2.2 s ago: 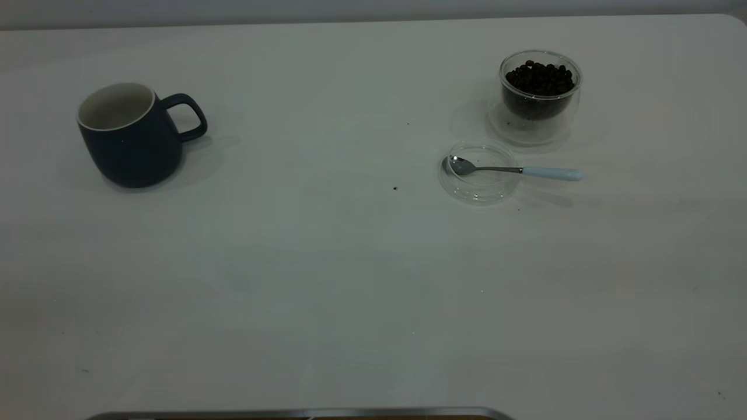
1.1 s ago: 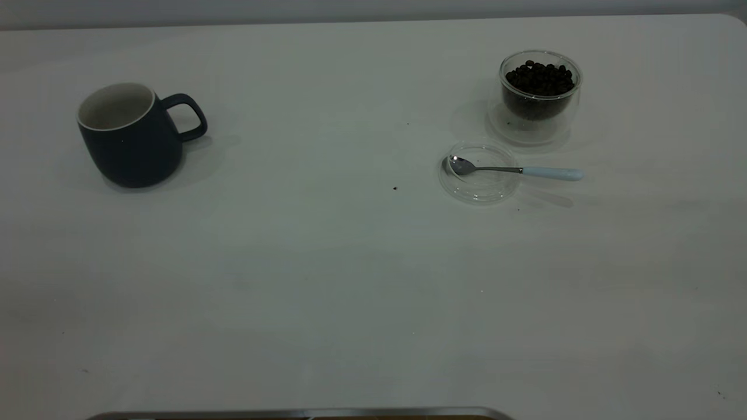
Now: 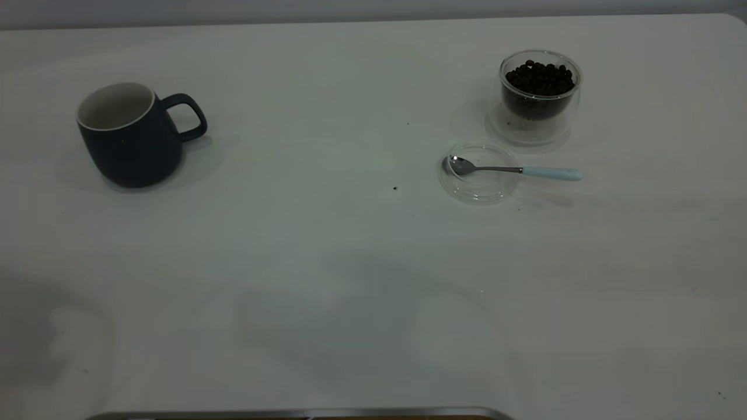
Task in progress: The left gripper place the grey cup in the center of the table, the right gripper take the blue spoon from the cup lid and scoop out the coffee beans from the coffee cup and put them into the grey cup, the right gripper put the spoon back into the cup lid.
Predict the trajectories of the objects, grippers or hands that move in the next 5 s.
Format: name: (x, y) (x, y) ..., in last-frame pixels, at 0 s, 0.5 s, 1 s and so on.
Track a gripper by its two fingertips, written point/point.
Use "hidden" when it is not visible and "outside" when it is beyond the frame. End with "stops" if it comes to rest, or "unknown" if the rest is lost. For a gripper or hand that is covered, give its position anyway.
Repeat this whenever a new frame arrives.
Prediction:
dark grey mug: (138, 134) (138, 134) (138, 134) (138, 134) (153, 131) (271, 129) (341, 127) stops
robot's left gripper: outside outside outside (37, 109)/(36, 153) (97, 102)/(95, 146) (223, 94)/(219, 140) (277, 44)/(288, 92) outside outside outside outside

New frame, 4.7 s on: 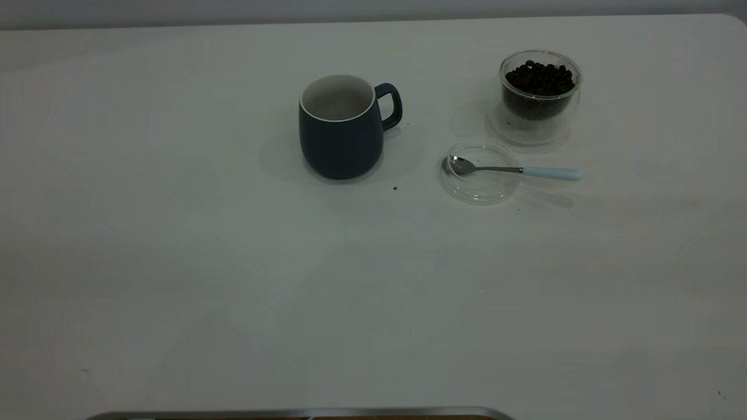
robot's right gripper: outside outside outside outside outside outside outside (736, 7)/outside (624, 46)/(671, 79) (608, 119)/(639, 154) (571, 154)/(596, 189)

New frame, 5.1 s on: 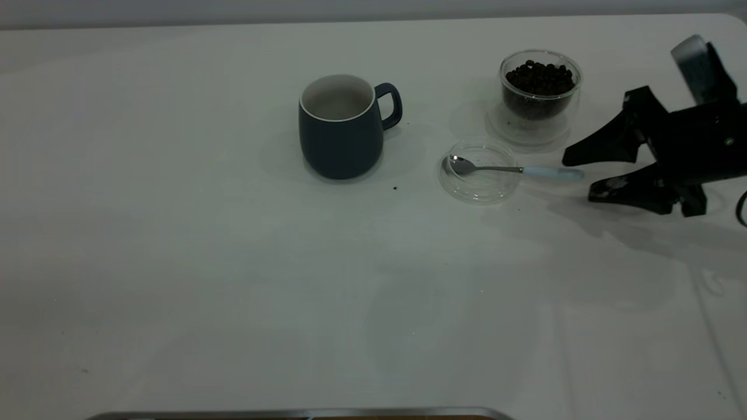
blue-handled spoon: (515, 170) (515, 170) (494, 162) (500, 160) (506, 158) (512, 156) (568, 71) (605, 46) (616, 51) (601, 63) (597, 69)
clear glass lid: (481, 174) (481, 174) (461, 166) (459, 165) stops
robot's right gripper: (566, 159)/(590, 193) (545, 150)/(562, 187) (517, 143)/(535, 178) (519, 156)/(527, 172) (521, 163)/(525, 170) (548, 159)/(553, 166) (587, 63)/(593, 69) (646, 46)/(654, 49) (644, 52)/(652, 54) (625, 65)/(633, 67) (624, 67)/(632, 70)

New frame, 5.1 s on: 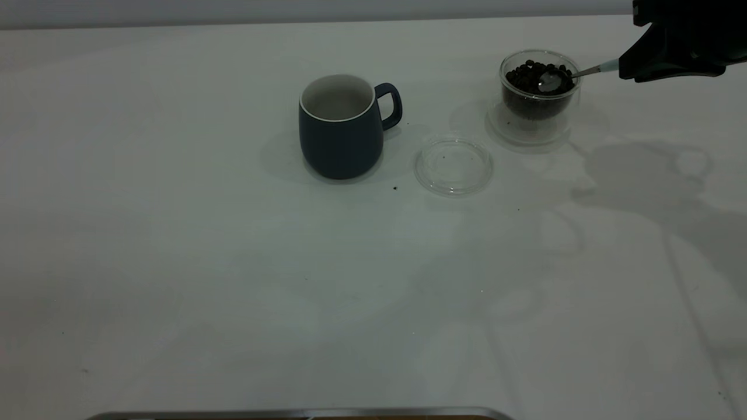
blue-handled spoon: (596, 70) (587, 74) (586, 75) (585, 76) (581, 77) (594, 51) (535, 56) (465, 66) (405, 71) (395, 67) (410, 40)
robot's right gripper: (624, 68)/(632, 70) (612, 76)/(620, 78) (612, 65)/(619, 69) (621, 77)/(625, 84) (615, 81)/(618, 88) (636, 61)/(637, 70) (620, 47)/(621, 57) (516, 56)/(518, 66) (444, 72)/(448, 81) (433, 79)/(438, 80) (451, 36)/(457, 37)

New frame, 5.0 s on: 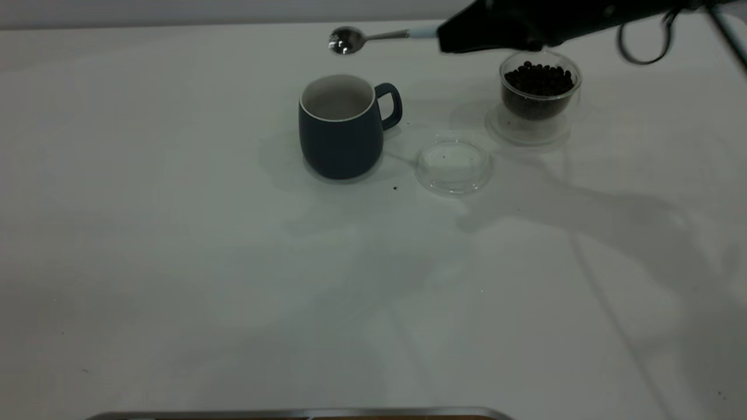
blue-handled spoon: (400, 35) (517, 97) (496, 149) (486, 150) (484, 156) stops
robot's right gripper: (445, 43)/(451, 44) (560, 94)/(567, 100) (531, 149)/(537, 155) (516, 153)/(521, 159) (511, 152)/(525, 170) (505, 155)/(541, 191) (570, 145)/(608, 177) (696, 84)/outside outside outside outside

